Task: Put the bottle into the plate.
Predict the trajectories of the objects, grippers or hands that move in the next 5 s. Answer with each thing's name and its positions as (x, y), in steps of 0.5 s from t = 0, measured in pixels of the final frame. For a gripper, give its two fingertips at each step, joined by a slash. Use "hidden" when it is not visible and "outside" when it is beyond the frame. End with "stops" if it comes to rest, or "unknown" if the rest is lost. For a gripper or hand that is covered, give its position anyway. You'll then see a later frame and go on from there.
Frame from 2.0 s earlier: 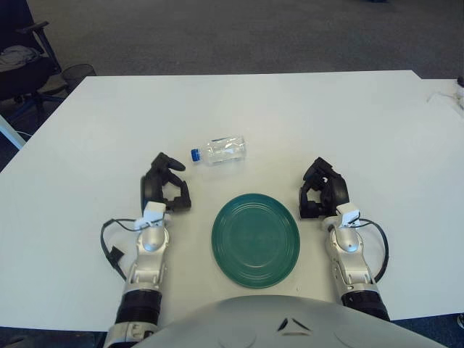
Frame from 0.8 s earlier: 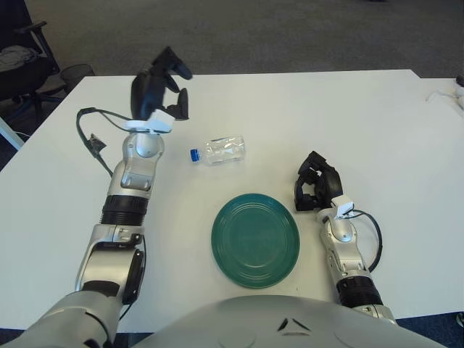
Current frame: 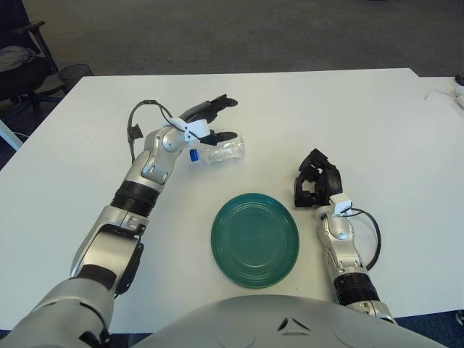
clear plastic bottle with blue cap: (220, 150) (220, 150) (220, 150) (220, 149) (219, 146) (223, 149) (225, 149) (233, 151) (241, 154) stops
left gripper: (237, 135)/(238, 103) (232, 152)/(236, 108) (229, 154)/(230, 110) (223, 156)/(223, 115) (223, 162)/(223, 123) (231, 166)/(231, 125) (233, 165)/(233, 125) (236, 165)/(242, 132) (240, 165)/(250, 139) (238, 165)/(251, 142) (234, 164)/(248, 143)

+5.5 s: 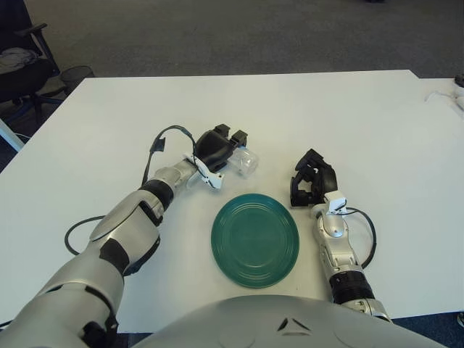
clear plastic bottle with blue cap: (236, 155) (234, 151) (245, 147) (250, 163) (256, 204) (257, 223) (255, 225) (253, 228) (256, 228) (263, 225) (265, 229)
left gripper: (229, 164)/(245, 144) (226, 162)/(245, 139) (235, 159)/(260, 133) (234, 175)/(271, 144) (236, 200)/(278, 189) (236, 212)/(280, 208) (235, 215)/(279, 210) (234, 218)/(278, 212) (235, 220)/(286, 207) (238, 220)/(302, 197) (239, 224)/(308, 194)

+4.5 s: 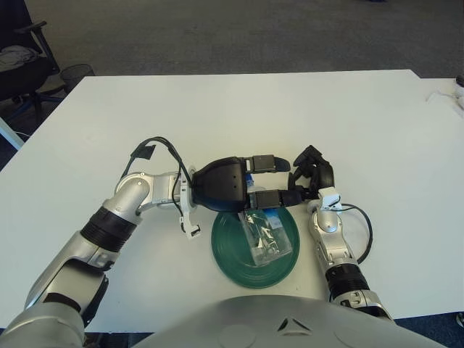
clear plastic bottle with blue cap: (263, 225) (265, 229) (272, 240) stops
left gripper: (238, 220)/(302, 197) (239, 224)/(308, 194) (243, 223)/(304, 182) (245, 223)/(304, 178) (249, 197)/(290, 145) (233, 181)/(257, 136) (204, 173)/(212, 145) (183, 167)/(179, 154) (185, 173)/(183, 159) (190, 172)/(188, 157) (195, 169)/(195, 156)
right gripper: (291, 173)/(294, 165) (291, 173)/(294, 165) (289, 176)/(289, 167) (289, 172)/(290, 162) (288, 169)/(290, 160) (288, 171)/(290, 162) (289, 175)/(291, 167) (289, 181)/(291, 172) stops

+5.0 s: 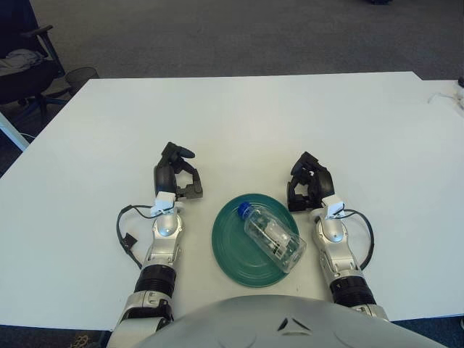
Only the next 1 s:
left gripper: (195, 169)/(195, 156) (206, 170)/(207, 157) (210, 173)/(214, 161)

